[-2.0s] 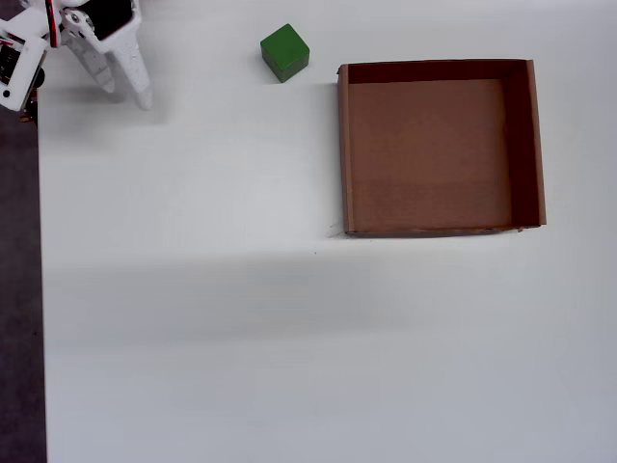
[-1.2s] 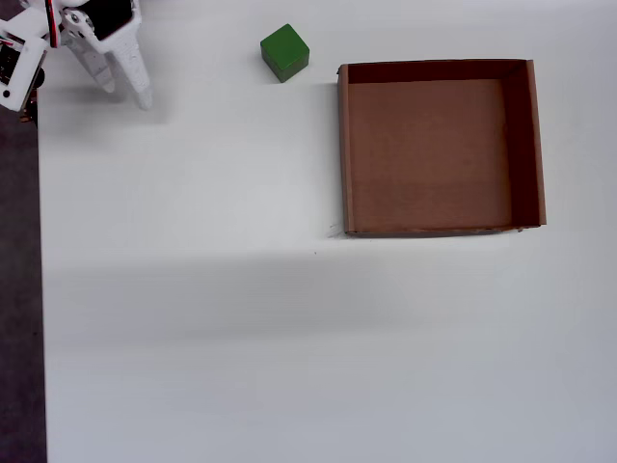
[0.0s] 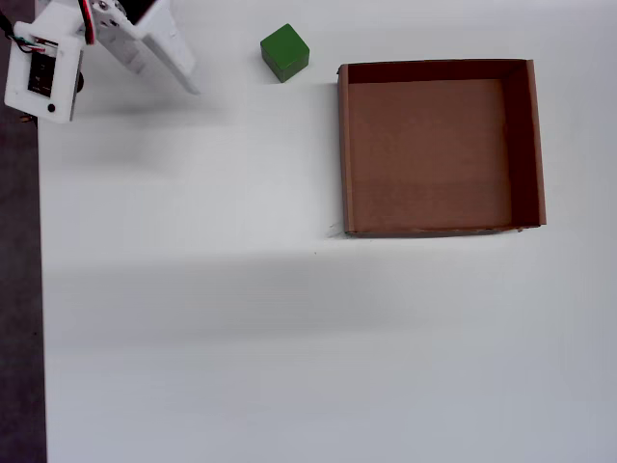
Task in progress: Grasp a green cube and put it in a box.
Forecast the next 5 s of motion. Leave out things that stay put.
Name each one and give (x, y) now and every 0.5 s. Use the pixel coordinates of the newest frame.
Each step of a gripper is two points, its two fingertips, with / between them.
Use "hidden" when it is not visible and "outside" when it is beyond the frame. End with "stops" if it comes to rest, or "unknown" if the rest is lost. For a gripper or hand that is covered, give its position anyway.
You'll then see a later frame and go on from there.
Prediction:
green cube: (285, 53) (285, 53) (285, 53) (285, 53) (285, 53) (285, 53) (287, 54) (289, 50) (292, 45) (320, 49) (375, 72)
gripper: (142, 73)/(161, 90) (197, 75)/(215, 99) (223, 67)/(255, 76) (262, 110)/(293, 100) (279, 87)/(306, 74) (274, 78)/(300, 66) (276, 77)/(294, 68) (276, 76)/(288, 70) (270, 71)/(280, 66) (303, 65)/(314, 59) (368, 97)/(380, 90)

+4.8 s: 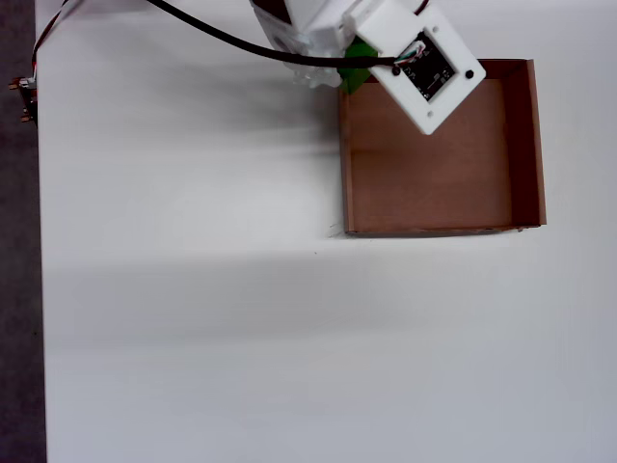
green cube: (362, 59) (395, 93) hidden hidden hidden hidden hidden (410, 99) stops
gripper: (343, 80)/(356, 73) (384, 117)/(396, 110) (397, 139)/(408, 133) (404, 125)/(414, 119) (412, 115)/(423, 109) (412, 115)/(426, 106) (332, 121)/(355, 113) (129, 50)/(148, 56) (130, 69)/(143, 79) (132, 71)/(145, 81) (127, 72)/(140, 82)

